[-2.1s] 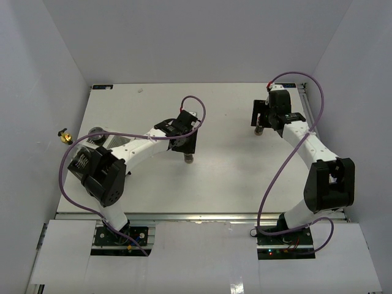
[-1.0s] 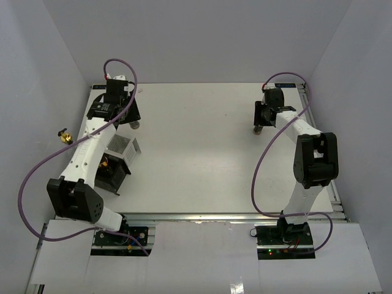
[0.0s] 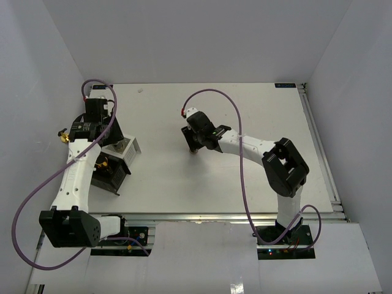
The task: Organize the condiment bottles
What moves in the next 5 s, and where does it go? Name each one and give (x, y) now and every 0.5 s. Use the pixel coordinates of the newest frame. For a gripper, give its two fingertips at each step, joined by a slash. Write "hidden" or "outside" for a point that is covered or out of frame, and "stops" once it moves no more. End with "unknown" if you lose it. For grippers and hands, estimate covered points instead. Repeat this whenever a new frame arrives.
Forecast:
small dark-capped spice bottle: (193, 146) (191, 144) (191, 144) (191, 144) (191, 144) (191, 144) (191, 144) (191, 144) (191, 144) (188, 142) (161, 126)
robot's left gripper: (110, 141)/(120, 138) (110, 146)/(120, 142) (111, 148)/(121, 145) (115, 149)/(125, 145) (112, 148)/(127, 142) (112, 128)/(130, 122) (145, 125)/(163, 123) (182, 136)/(199, 138) (185, 141)/(200, 144) (186, 141)/(195, 143) (158, 121)/(168, 120)
robot's right gripper: (190, 144)/(198, 139) (185, 146)/(197, 140) (187, 143)/(201, 135) (190, 127)/(207, 119) (192, 129)/(209, 121) (196, 127)/(213, 119) (221, 128)/(240, 123) (250, 138)/(269, 137) stops

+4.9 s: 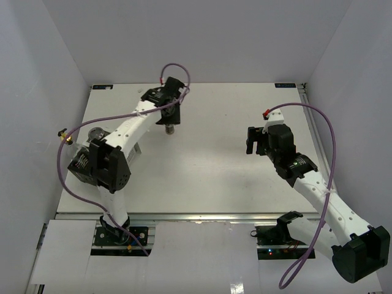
small dark-capped spice bottle: (169, 126) (111, 123) (114, 131) (114, 134) (114, 135) (114, 135) (115, 135) (115, 135) (115, 138) (115, 139) (118, 142)
robot's left gripper: (164, 123)/(173, 123) (105, 122)/(115, 118) (108, 131)/(118, 127) (107, 134)/(117, 130) (107, 135)/(117, 130) (107, 136)/(117, 131) (107, 136)/(117, 131) (107, 133)/(117, 129) (107, 138)/(117, 133) (108, 139)/(118, 135) (109, 142)/(121, 137)

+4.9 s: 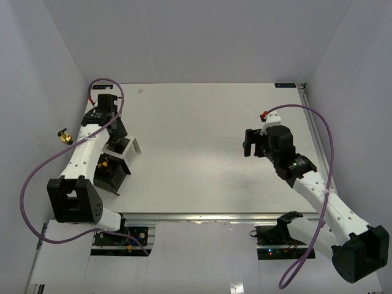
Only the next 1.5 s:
robot's left gripper: (110, 141)/(120, 137) (107, 145)/(123, 139) (135, 116)/(153, 113) (185, 151)/(203, 155)

